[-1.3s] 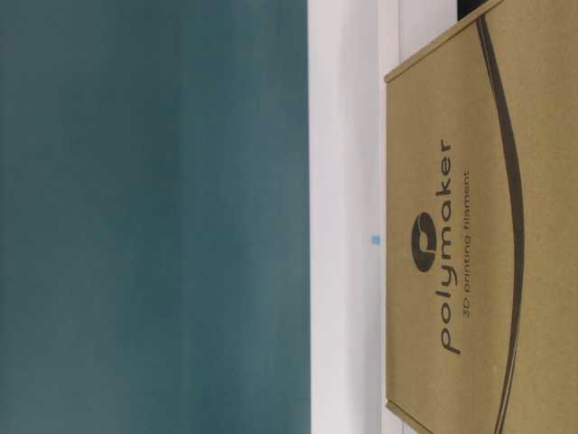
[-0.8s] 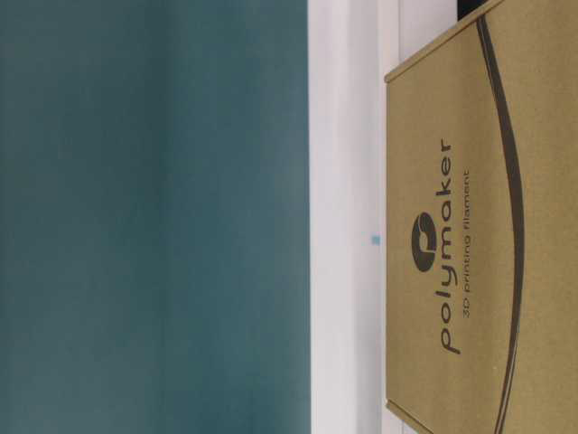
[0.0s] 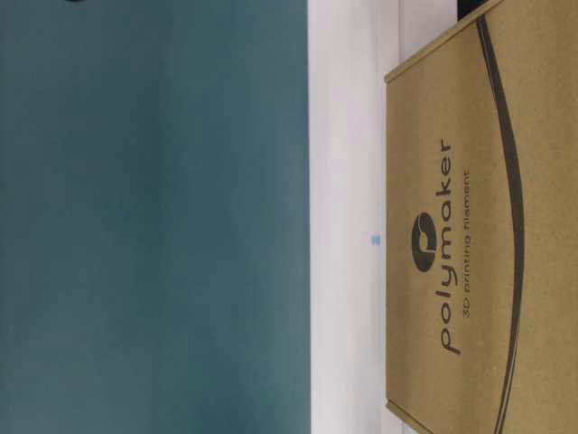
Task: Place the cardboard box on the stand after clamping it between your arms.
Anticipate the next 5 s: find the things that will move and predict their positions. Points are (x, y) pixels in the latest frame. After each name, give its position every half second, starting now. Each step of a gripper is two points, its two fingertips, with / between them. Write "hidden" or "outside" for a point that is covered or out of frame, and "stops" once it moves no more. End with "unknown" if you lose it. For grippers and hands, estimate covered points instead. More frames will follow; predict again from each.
brown cardboard box: (508, 237) (508, 237) (507, 240) (463, 244) (366, 242) (317, 233) (282, 228) (304, 234) (317, 229) (314, 226) (316, 219)
left gripper: outside outside outside (410, 426)/(400, 432) (292, 420)/(279, 432) (285, 413)/(272, 430) (284, 405)/(271, 426) (297, 387)/(285, 407) (299, 362)/(286, 380) (298, 359)/(285, 378) (288, 387)/(270, 409)
right gripper: outside outside (490, 34)/(510, 9) (436, 48)/(457, 17) (322, 35)/(344, 7) (281, 49)/(299, 19) (254, 67)/(270, 35) (284, 84)/(304, 55) (311, 86)/(331, 61) (307, 85)/(327, 63) (295, 58)/(318, 43)

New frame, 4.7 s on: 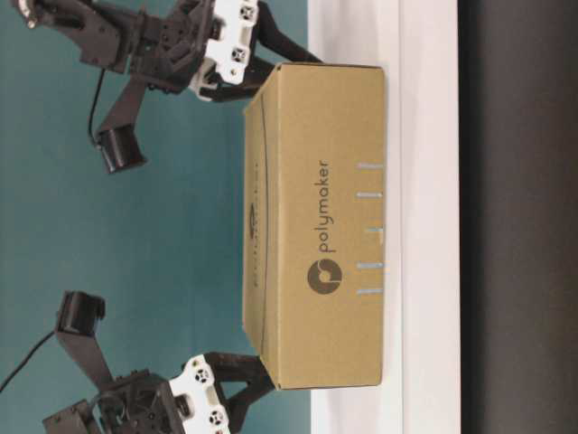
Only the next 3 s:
left gripper: (298, 359)/(285, 379) (282, 407)/(259, 430) outside outside outside outside outside
right gripper: (305, 85)/(325, 64) (287, 39)/(313, 28) outside outside outside outside outside

